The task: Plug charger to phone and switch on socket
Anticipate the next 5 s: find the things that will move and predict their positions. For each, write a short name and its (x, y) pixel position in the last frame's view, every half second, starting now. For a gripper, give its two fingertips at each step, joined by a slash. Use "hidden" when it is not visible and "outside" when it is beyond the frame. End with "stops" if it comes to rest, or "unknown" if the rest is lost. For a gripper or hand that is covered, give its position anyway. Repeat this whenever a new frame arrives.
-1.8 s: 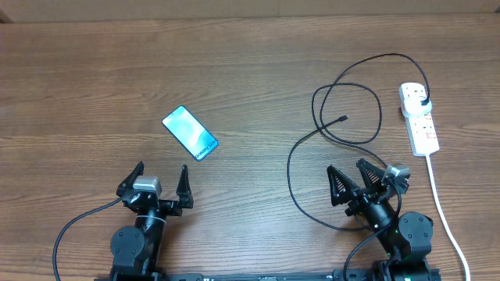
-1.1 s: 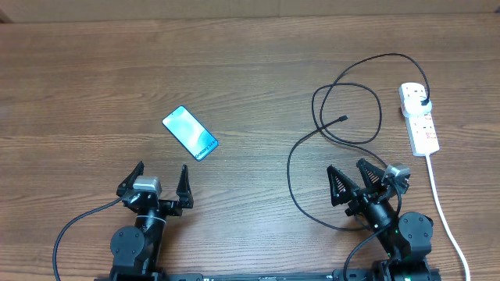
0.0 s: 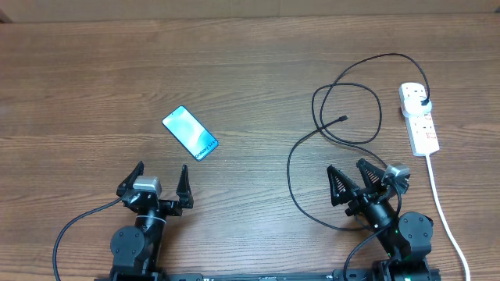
robot's left gripper: (143, 164)/(184, 167) (143, 164)/(184, 167) (143, 164)/(184, 167) (143, 164)/(184, 167) (145, 170)/(186, 173) (134, 168)/(178, 169) (132, 137)/(177, 134) (173, 132)/(209, 123) (155, 121)/(190, 96) (171, 136)/(200, 112) (178, 143)/(204, 121)

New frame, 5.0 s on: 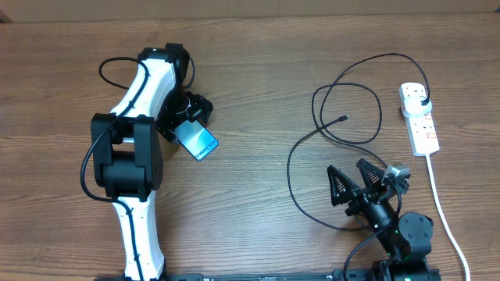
blue-screen smartphone: (190, 133) (190, 133) (191, 133) (192, 134) (193, 135) (195, 135) (196, 135) (196, 137) (199, 140) (215, 138) (232, 134)
robot's left gripper: (178, 143)/(204, 121) (177, 141)/(203, 120) (181, 143)/(203, 125) (183, 142)/(203, 127) (180, 142)/(210, 125) (181, 143)/(210, 127) (186, 142)/(207, 129) (186, 145)/(209, 133) (185, 146)/(210, 136) (209, 146)/(232, 133) (227, 141)/(246, 123)
robot's right gripper: (331, 168)/(359, 161) (331, 168)/(359, 161) (331, 168)/(359, 161) (331, 168)/(359, 161) (331, 168)/(359, 161) (331, 168)/(359, 161) (331, 168)/(359, 161) (331, 168)/(359, 161) (331, 168)/(359, 161) (351, 157)/(383, 160) (344, 159)/(366, 162)

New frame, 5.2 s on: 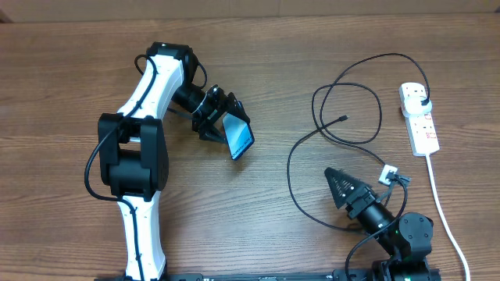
blue-screen smartphone: (237, 132) (238, 131) (239, 130) (239, 130) (240, 129) (241, 129) (241, 129) (241, 129) (240, 132) (240, 137) (277, 126)
robot's left gripper: (230, 139)/(248, 121) (233, 138)/(250, 119) (233, 138)/(250, 119) (233, 138)/(250, 119) (233, 137)/(251, 118) (233, 137)/(251, 118) (234, 137)/(251, 118) (234, 137)/(251, 118) (233, 137)/(250, 119) (230, 142)/(254, 116) (209, 121)/(228, 96)
robot's right gripper: (327, 171)/(337, 173) (321, 175)/(332, 176) (280, 161)/(305, 162) (238, 148)/(267, 147) (237, 144)/(259, 148) (231, 129)/(251, 134) (233, 131)/(248, 135) (236, 131)/(245, 134) (241, 136)/(244, 137) (244, 142)/(245, 142) (279, 131)/(279, 131)

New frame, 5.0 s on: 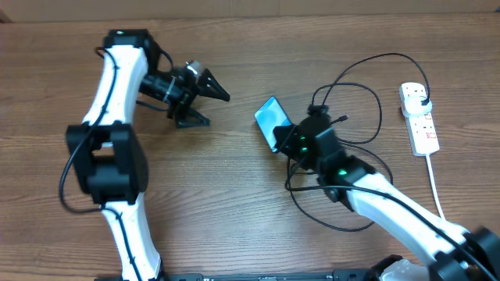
blue-screen smartphone: (277, 126) (274, 127) (272, 129) (270, 132) (273, 139) (272, 140) (263, 142) (247, 143) (241, 143) (235, 145) (231, 147)
robot's left gripper: (209, 121)/(228, 96) (162, 132)/(200, 136) (124, 186)/(170, 175) (194, 152)/(214, 129) (217, 168)/(233, 139) (228, 157)/(242, 129) (231, 154)/(241, 124) (233, 152)/(238, 127) (235, 144)/(236, 136) (234, 141)/(234, 139) (224, 141)/(224, 140)
robot's right gripper: (279, 131)/(279, 131) (280, 124)/(281, 125) (277, 135)/(277, 135) (278, 140)/(278, 140) (279, 145)/(279, 145) (278, 146)/(278, 146) (277, 146)/(277, 146) (251, 153)/(251, 153) (245, 151)/(245, 151) (237, 148)/(239, 160) (248, 147)/(271, 166)

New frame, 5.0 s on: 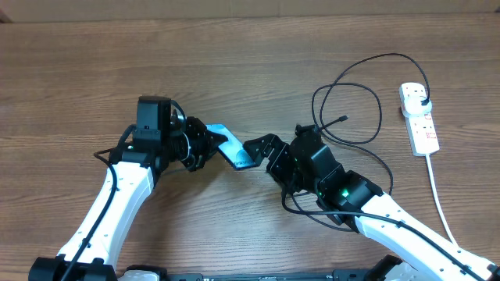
blue-screen smartphone: (231, 147) (230, 158) (230, 159) (230, 160) (230, 160) (230, 161) (235, 153) (247, 124) (253, 113) stops
black charger cable: (351, 139) (351, 139) (351, 139) (351, 139) (350, 140) (349, 141) (351, 141) (352, 143) (345, 153) (339, 154) (337, 152)
robot's left gripper: (224, 141)/(224, 140) (223, 150)/(223, 150) (223, 150)/(223, 150) (223, 154)/(223, 154) (223, 154)/(223, 154) (223, 154)/(223, 154) (230, 147)/(231, 147) (249, 105)/(249, 105) (253, 104)/(253, 103) (253, 100)/(253, 100) (253, 100)/(253, 99)
robot's right gripper: (248, 147)/(271, 166) (283, 144)/(315, 156) (337, 109)/(357, 125) (328, 116)/(341, 130) (326, 123)/(332, 129) (321, 129)/(321, 129) (327, 124)/(327, 124) (323, 135)/(323, 135) (279, 191)/(279, 191) (264, 187)/(265, 187) (260, 183)/(260, 183)

